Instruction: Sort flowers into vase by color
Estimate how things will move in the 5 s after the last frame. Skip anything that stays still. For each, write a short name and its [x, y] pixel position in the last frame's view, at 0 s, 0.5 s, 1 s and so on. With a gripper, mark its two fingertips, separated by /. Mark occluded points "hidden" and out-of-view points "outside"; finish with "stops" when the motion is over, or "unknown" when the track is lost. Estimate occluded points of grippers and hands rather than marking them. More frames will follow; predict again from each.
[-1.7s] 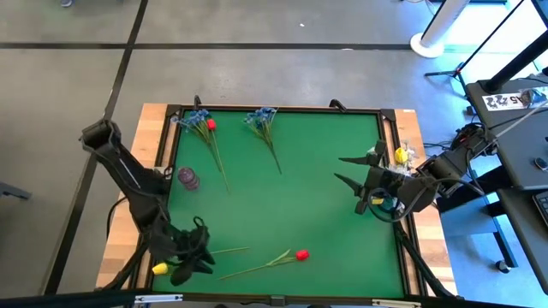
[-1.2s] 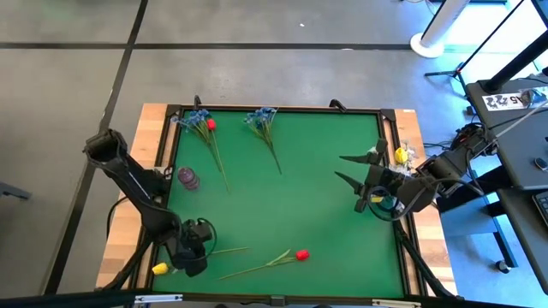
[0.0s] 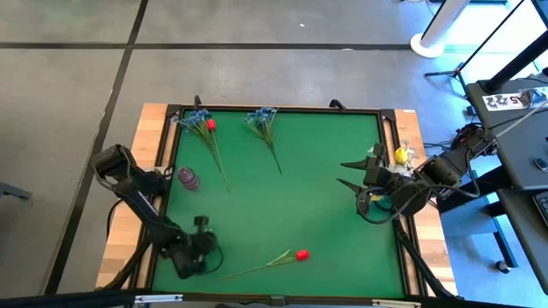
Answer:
yellow tulip: [197, 254] [240, 219] [277, 192] [289, 203] [284, 224] [280, 231] [282, 232] [283, 232] [308, 227] [358, 229] [376, 226]
robot's left gripper: [219, 241]/[219, 242] [264, 209]/[264, 209] [290, 202]/[290, 202] [297, 221]/[297, 221] [291, 239]/[291, 239] [287, 247]/[287, 247] [289, 245]/[289, 245] [289, 247]/[289, 247] [288, 241]/[287, 244] [269, 241]/[268, 245] [273, 242]/[272, 245]
robot's right gripper: [336, 179]/[340, 165] [331, 185]/[334, 171] [315, 209]/[317, 196] [294, 218]/[298, 207] [282, 222]/[286, 213] [281, 230]/[284, 220] [275, 232]/[280, 222] [273, 222]/[273, 222] [277, 219]/[277, 218] [344, 224]/[344, 224] [362, 217]/[362, 217]

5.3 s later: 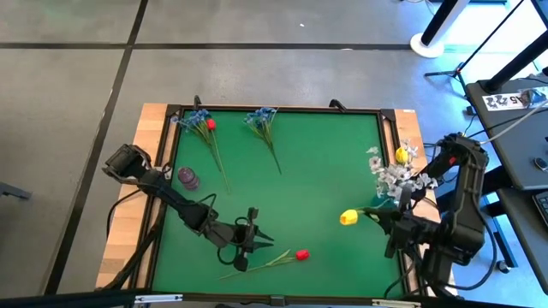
yellow tulip: [373, 212] [361, 201] [362, 201] [363, 198] [362, 202] [361, 198] [358, 196] [339, 189] [312, 189] [283, 190] [283, 190]
teal glass vase: [383, 202] [383, 202] [385, 202] [383, 202] [385, 202] [380, 208] [374, 212] stops
white blossom bouquet with yellow tulip: [399, 174] [400, 174] [407, 174] [400, 175] [409, 175] [429, 229] [429, 235] [434, 227] stops
robot's right gripper: [362, 211]/[362, 211] [356, 199]/[356, 198] [357, 201]/[357, 201] [355, 196]/[355, 196] [357, 201]/[357, 201] [356, 196]/[356, 196] [355, 196]/[355, 195] [330, 186]/[331, 185] [305, 194]/[309, 178] [383, 221]/[388, 204] [399, 220]/[402, 206]

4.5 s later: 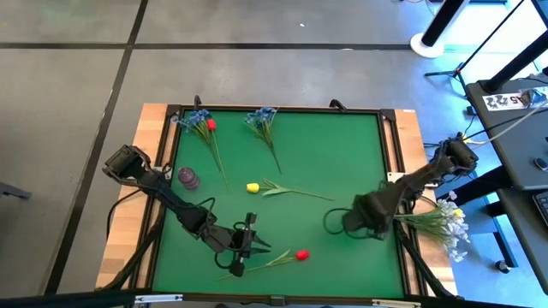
teal glass vase: [372, 213] [372, 213] [372, 213] [372, 213] [372, 213] [370, 213] [362, 213] [332, 206] [297, 208] [288, 208] [286, 209]
white blossom bouquet with yellow tulip: [435, 226] [435, 226] [435, 226] [435, 226] [435, 226] [437, 227] [431, 224] [401, 216] [366, 214] [360, 215] [360, 216]
robot's left gripper: [270, 248]/[270, 251] [272, 245]/[272, 248] [272, 245]/[271, 249] [272, 245]/[271, 249] [272, 245]/[271, 249] [272, 245]/[271, 249] [272, 245]/[271, 249] [271, 245]/[270, 248] [264, 241]/[263, 244] [267, 224]/[267, 227] [262, 209]/[262, 211]
robot's right gripper: [383, 221]/[388, 204] [399, 220]/[402, 206] [396, 220]/[398, 209] [396, 219]/[398, 208] [394, 219]/[396, 210] [391, 221]/[394, 212] [390, 216]/[391, 214] [351, 207]/[351, 206] [310, 210]/[310, 207] [321, 215]/[323, 201] [343, 222]/[346, 207]

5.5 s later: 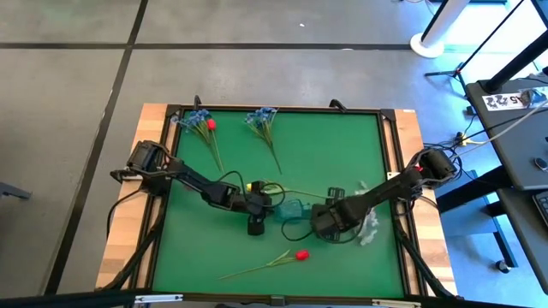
teal glass vase: [294, 210] [295, 212] [297, 211] [299, 210] [299, 210] [301, 206] [301, 201] [302, 202] [300, 206] [299, 210] [299, 215]
white blossom bouquet with yellow tulip: [353, 214] [355, 210] [355, 210] [355, 204] [353, 199] [355, 183] [351, 161] [328, 157] [319, 182] [317, 191] [317, 194]
robot's left gripper: [275, 208]/[274, 211] [278, 208]/[278, 210] [278, 209]/[277, 212] [283, 215]/[282, 217] [285, 213]/[285, 216] [290, 207]/[290, 210] [292, 205]/[293, 207] [292, 197]/[293, 199] [290, 194]/[291, 196] [286, 193]/[287, 195] [279, 188]/[280, 190]
robot's right gripper: [326, 219]/[328, 209] [320, 212]/[320, 212] [331, 218]/[332, 205] [329, 213]/[331, 203] [328, 205]/[328, 202] [331, 192]/[331, 191] [327, 179]/[327, 178] [310, 174]/[309, 174] [302, 195]/[301, 196] [307, 202]/[301, 205] [307, 202]/[298, 207]

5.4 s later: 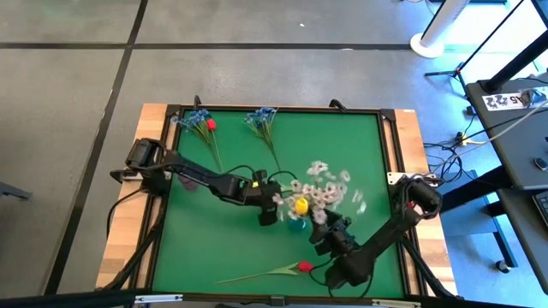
yellow tulip: [283, 190] [283, 189] [283, 189] [283, 188] [271, 180] [259, 177] [245, 191] [238, 187] [246, 184] [253, 182] [261, 181]
robot's left gripper: [278, 195]/[279, 198] [275, 199]/[275, 201] [268, 188]/[269, 192] [271, 183]/[271, 191] [267, 177]/[267, 177] [248, 179]/[248, 179] [232, 182]/[232, 182] [225, 179]/[225, 179] [233, 168]/[233, 168] [248, 172]/[247, 172] [253, 170]/[253, 170]
robot's right gripper: [317, 207]/[308, 210] [324, 225]/[318, 225] [338, 228]/[339, 216] [342, 218]/[347, 204] [344, 215]/[349, 202] [346, 213]/[352, 200] [348, 209]/[355, 196] [342, 198]/[351, 186] [336, 201]/[347, 190] [333, 203]/[344, 192] [332, 202]/[343, 191]

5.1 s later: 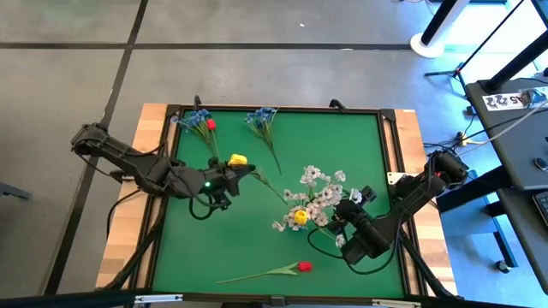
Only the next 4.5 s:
yellow tulip: [263, 181] [265, 184] [267, 190] [270, 195] [273, 201] [275, 187] stops
robot's left gripper: [254, 167]/[254, 167] [257, 171]/[257, 171] [260, 181]/[260, 181] [263, 185]/[263, 184] [266, 196]/[264, 197] [267, 193]/[262, 201] [236, 126]/[241, 140] [241, 135]/[244, 142] [249, 149]/[251, 156] [257, 158]/[258, 165]

